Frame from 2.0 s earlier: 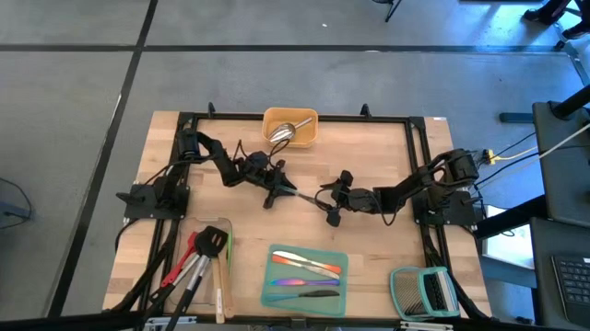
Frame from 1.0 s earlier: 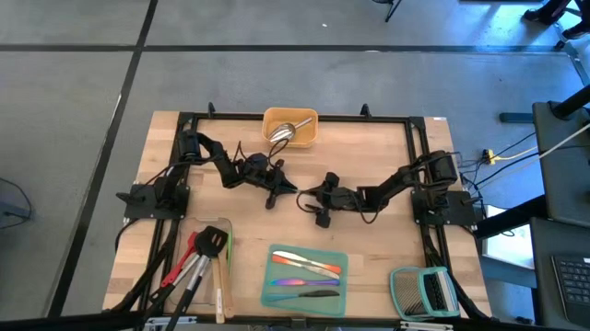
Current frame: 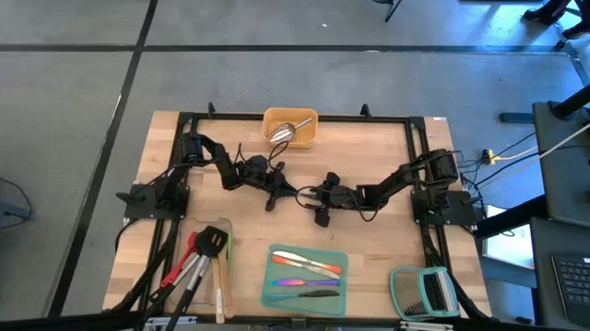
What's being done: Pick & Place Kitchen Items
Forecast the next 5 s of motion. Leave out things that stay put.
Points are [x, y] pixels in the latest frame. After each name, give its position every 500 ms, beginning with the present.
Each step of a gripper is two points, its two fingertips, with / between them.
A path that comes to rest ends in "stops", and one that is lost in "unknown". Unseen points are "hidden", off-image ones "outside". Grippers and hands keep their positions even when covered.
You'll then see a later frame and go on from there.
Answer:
teal-handled knife with black blade: [306, 194] [306, 194] [306, 193] [304, 193] [303, 194] [300, 191] [293, 185] [298, 211] [300, 240] [302, 267] [303, 294]
robot's left gripper: [297, 194]/[296, 196] [298, 192]/[298, 194] [298, 193]/[298, 195] [302, 192]/[300, 199] [300, 185]/[299, 194] [298, 193]/[298, 194] [291, 187]/[291, 187] [289, 215]/[288, 216] [300, 253]/[300, 254] [305, 291]/[305, 292] [298, 297]/[298, 298]
robot's right gripper: [308, 203]/[313, 189] [309, 202]/[313, 189] [310, 198]/[311, 195] [306, 204]/[307, 201] [305, 205]/[306, 203] [305, 204]/[306, 202] [312, 207]/[312, 195] [331, 228]/[326, 211] [336, 228]/[336, 210] [343, 247]/[341, 227] [350, 263]/[347, 243]

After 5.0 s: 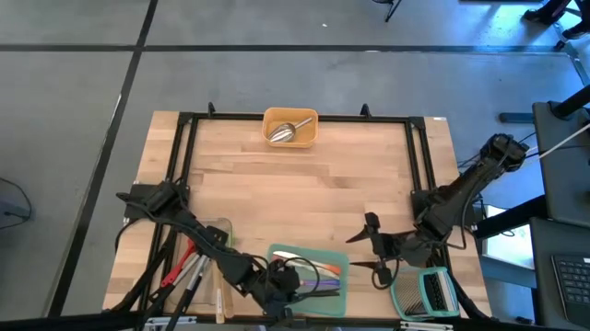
robot's left gripper: [298, 297]/[298, 298] [299, 301]/[299, 302] [299, 297]/[299, 302] [298, 297]/[298, 303] [299, 276]/[296, 282] [289, 217]/[287, 223] [273, 180]/[273, 186] [261, 171]/[261, 176] [260, 171]/[260, 177] [260, 175]/[260, 181] [254, 174]/[253, 180]
robot's right gripper: [350, 263]/[347, 243] [349, 263]/[346, 242] [349, 263]/[346, 242] [349, 262]/[346, 242] [343, 250]/[341, 229] [327, 213]/[327, 194] [329, 173]/[333, 157] [345, 162]/[349, 147] [355, 176]/[361, 160] [360, 191]/[364, 175] [364, 192]/[368, 175]

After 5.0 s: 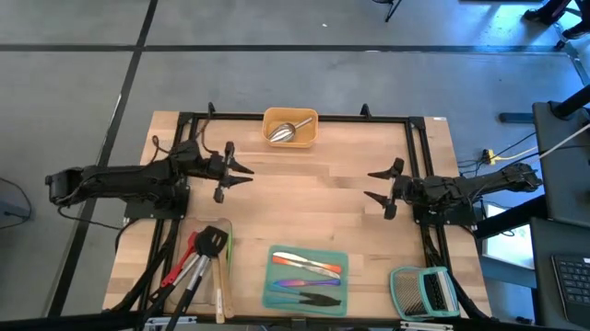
robot's left gripper: [255, 175]/[254, 180] [245, 180]/[245, 185] [236, 192]/[236, 198] [229, 197]/[228, 203] [229, 202]/[228, 208] [235, 188]/[234, 193] stops

